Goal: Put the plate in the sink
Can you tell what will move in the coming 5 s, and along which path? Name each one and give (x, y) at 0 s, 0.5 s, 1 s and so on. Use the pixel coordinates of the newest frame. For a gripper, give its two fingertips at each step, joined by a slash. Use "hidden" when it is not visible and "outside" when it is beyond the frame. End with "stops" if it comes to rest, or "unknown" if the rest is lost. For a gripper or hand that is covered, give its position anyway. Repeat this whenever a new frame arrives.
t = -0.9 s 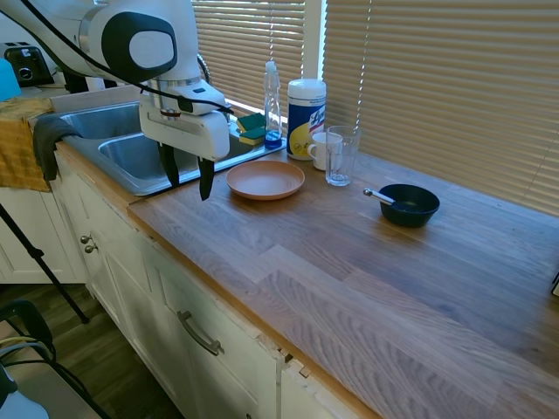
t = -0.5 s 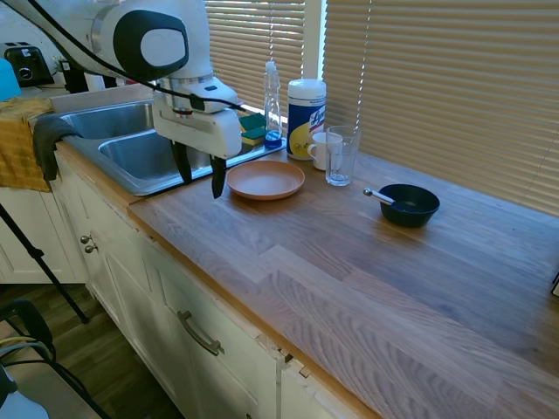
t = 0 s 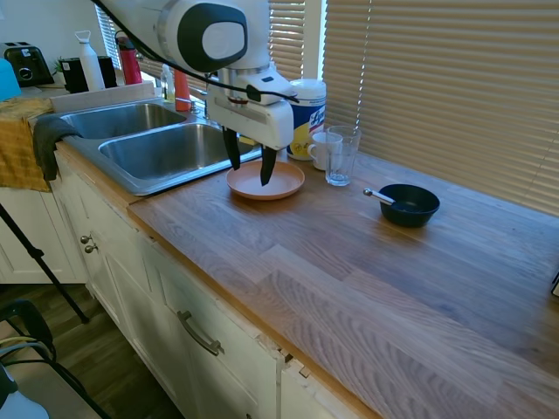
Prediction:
orange plate: (266, 180) (266, 180) (266, 180) (266, 180) (265, 180) (265, 180) (261, 176) (224, 144) (178, 137) (166, 160) hidden
gripper: (268, 181)/(242, 167) (300, 187)/(275, 171) (305, 200)/(281, 184) (302, 199)/(281, 184) (297, 198)/(285, 189) (293, 195)/(291, 193) (290, 187)/(290, 187) (257, 152)/(257, 152) (202, 135)/(202, 135) (187, 152)/(187, 152) (192, 180)/(192, 180)

